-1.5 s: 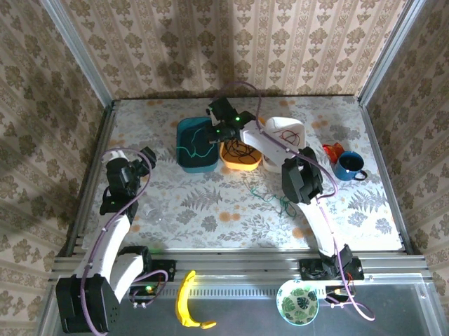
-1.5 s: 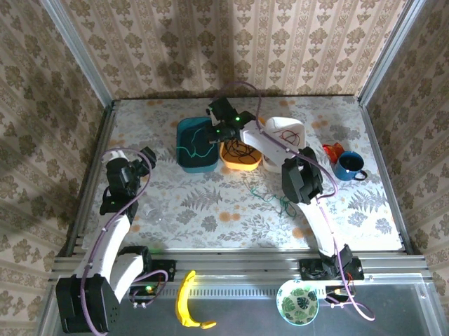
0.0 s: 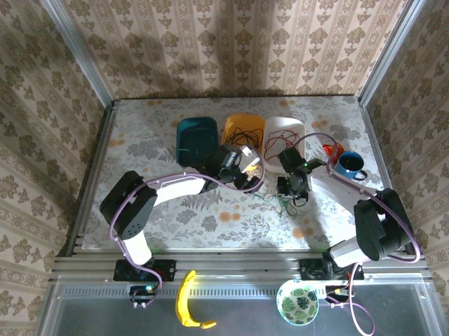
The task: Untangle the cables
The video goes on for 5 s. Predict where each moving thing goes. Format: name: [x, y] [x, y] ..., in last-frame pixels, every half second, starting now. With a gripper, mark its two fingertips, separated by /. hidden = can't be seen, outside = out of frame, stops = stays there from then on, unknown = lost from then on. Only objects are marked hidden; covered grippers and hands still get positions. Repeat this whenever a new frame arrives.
thin green cable: [287, 206] [283, 189] [275, 175] [268, 162] [259, 158] [251, 154] [242, 150] [204, 116] [189, 109] [196, 123] [199, 132]
robot's left gripper: [246, 166]/[260, 181] [251, 166]/[265, 183] [251, 165]/[262, 180] [255, 164]/[263, 177] [263, 163]/[263, 163] [248, 160]/[249, 160] [231, 146]/[231, 146] [183, 131]/[183, 131] [177, 131]/[177, 131] [190, 138]/[191, 137] [187, 135]/[204, 128]
robot's right gripper: [282, 194]/[288, 195] [281, 181]/[281, 181] [275, 165]/[276, 165] [271, 152]/[272, 153] [268, 151]/[268, 152] [293, 158]/[293, 158] [284, 155]/[285, 156] [295, 150]/[303, 159] [292, 153]/[301, 161] [292, 155]/[301, 163] [278, 170]/[289, 175]

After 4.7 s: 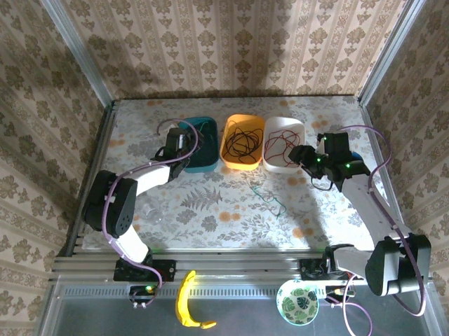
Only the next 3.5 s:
thin green cable: [269, 200] [271, 200] [279, 204] [274, 197] [217, 144] [202, 135] [197, 134] [196, 134]
robot's left gripper: [185, 145]/[197, 135] [197, 134]/[216, 131] [190, 145]/[209, 141] [182, 144]/[201, 140] [158, 149]/[179, 142] [150, 154]/[171, 146] [136, 154]/[162, 145] [113, 176]/[139, 168]
robot's right gripper: [290, 155]/[300, 163] [273, 192]/[287, 193] [280, 209]/[290, 209] [283, 206]/[283, 206] [235, 153]/[235, 153] [209, 143]/[218, 145] [263, 138]/[278, 139] [310, 170]/[335, 173]

